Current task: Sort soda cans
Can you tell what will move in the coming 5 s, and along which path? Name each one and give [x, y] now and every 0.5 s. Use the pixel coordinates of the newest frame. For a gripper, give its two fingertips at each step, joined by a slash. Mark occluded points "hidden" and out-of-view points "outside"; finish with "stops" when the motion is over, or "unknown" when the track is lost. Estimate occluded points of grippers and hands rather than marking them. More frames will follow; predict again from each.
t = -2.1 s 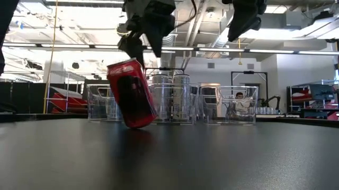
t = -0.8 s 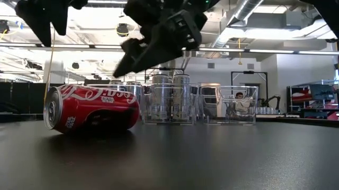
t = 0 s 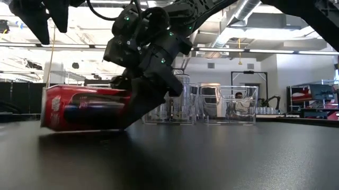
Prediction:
red Coca-Cola can: [88, 109] [120, 54] hidden hidden hidden hidden hidden [157, 4] [166, 2] [167, 2] [163, 3]
robot's left gripper: [48, 45]/[63, 34] [83, 14]/outside outside outside outside outside outside outside outside outside outside
robot's right gripper: [121, 123]/[109, 119] [137, 56]/[130, 71] outside/[138, 2] outside outside outside/[141, 2] outside outside outside outside outside

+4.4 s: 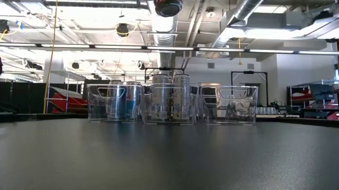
red Coca-Cola can: [168, 2] [164, 3] [160, 3] [172, 4] [188, 34] [206, 72] [209, 95] [209, 102] stops
robot's left gripper: outside outside [133, 6]/outside [105, 14]/outside [110, 31]/[121, 15] [119, 32]/[130, 15] [120, 34]/[132, 18] [120, 34]/[131, 20] [121, 33]/[130, 22] [30, 28]/outside outside
robot's right gripper: outside outside outside outside [187, 15]/[188, 26] [200, 58]/[206, 64] [200, 85]/[208, 88] [199, 92]/[209, 95] [201, 80]/[212, 85] [219, 37]/[227, 52] [213, 30]/[219, 45]

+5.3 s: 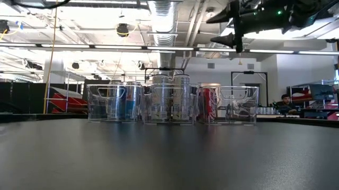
red Coca-Cola can: hidden hidden hidden hidden hidden hidden [78, 91] [87, 92] [97, 92] stops
robot's left gripper: outside outside outside outside outside [6, 78]/outside [59, 91]/[48, 80] [109, 75]/[107, 61] [147, 16]/outside outside [96, 16]/outside
robot's right gripper: [206, 22]/[211, 39] [204, 19]/[207, 38] [205, 18]/[206, 38] [205, 18]/[206, 38] [210, 10]/[210, 31] [227, 13]/[227, 34] [232, 17]/[231, 40] [233, 15]/[232, 39] [240, 10]/[234, 36] outside/[240, 25] outside/[192, 17]

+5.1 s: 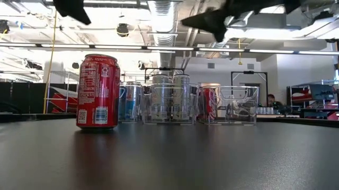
red Coca-Cola can: [99, 92] [99, 92] [99, 92] [109, 94] [123, 92] [169, 53] [209, 58] [224, 83] [226, 100] [226, 105] [226, 105]
robot's left gripper: [91, 23]/[83, 7] [85, 65]/[77, 55] [85, 83]/[72, 77] [96, 83]/[88, 79] [96, 77]/[95, 68] [99, 34]/[98, 14] [100, 32]/[103, 19] [100, 33]/[104, 21] [102, 36]/[110, 26] [102, 37]/[111, 28] [104, 38]/[112, 28]
robot's right gripper: outside/[182, 24] [138, 22]/[140, 51] [109, 60]/[117, 78] [97, 68]/[109, 85] [111, 63]/[119, 77] [158, 24]/[162, 37] [200, 39]/[206, 45] [218, 75]/[225, 77] [215, 89]/[220, 92] [215, 93]/[220, 96] [216, 82]/[224, 89]

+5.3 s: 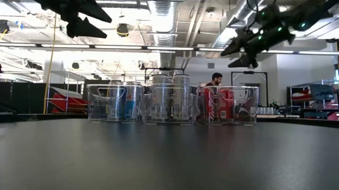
robot's left gripper: [107, 36]/[112, 22] [108, 34]/[109, 18] [106, 30]/[100, 7] [101, 28]/[90, 4] [97, 46]/[81, 21] [99, 57]/[83, 33] [101, 58]/[86, 36] [102, 58]/[87, 37] [107, 60]/[96, 43] [114, 53]/[106, 35] [111, 55]/[102, 34]
robot's right gripper: [220, 56]/[228, 67] [228, 47]/[236, 64] [248, 47]/[265, 71] outside outside outside outside outside outside [330, 34]/outside [231, 75]/[267, 89]

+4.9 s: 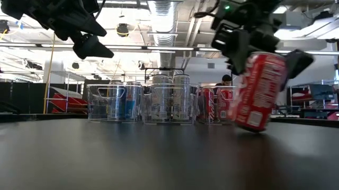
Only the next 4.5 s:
red Coca-Cola can: [258, 92] [249, 93] [239, 94] [230, 94] [224, 94] [227, 96] [227, 96] [227, 96] [222, 74] [215, 48]
robot's left gripper: [113, 54]/[105, 35] [104, 58]/[96, 37] [104, 58]/[96, 37] [104, 58]/[95, 37] [99, 63]/[89, 43] [98, 64]/[90, 42] [100, 64]/[95, 41] [103, 66]/[102, 45] stops
robot's right gripper: [238, 73]/[275, 88] [224, 77]/[256, 92] [223, 77]/[257, 90] [213, 71]/[251, 89] [205, 47]/[232, 73] [214, 59]/[230, 79] [217, 65]/[227, 77] [221, 62]/[226, 75] [219, 81]/[223, 88] [218, 48]/[219, 58]

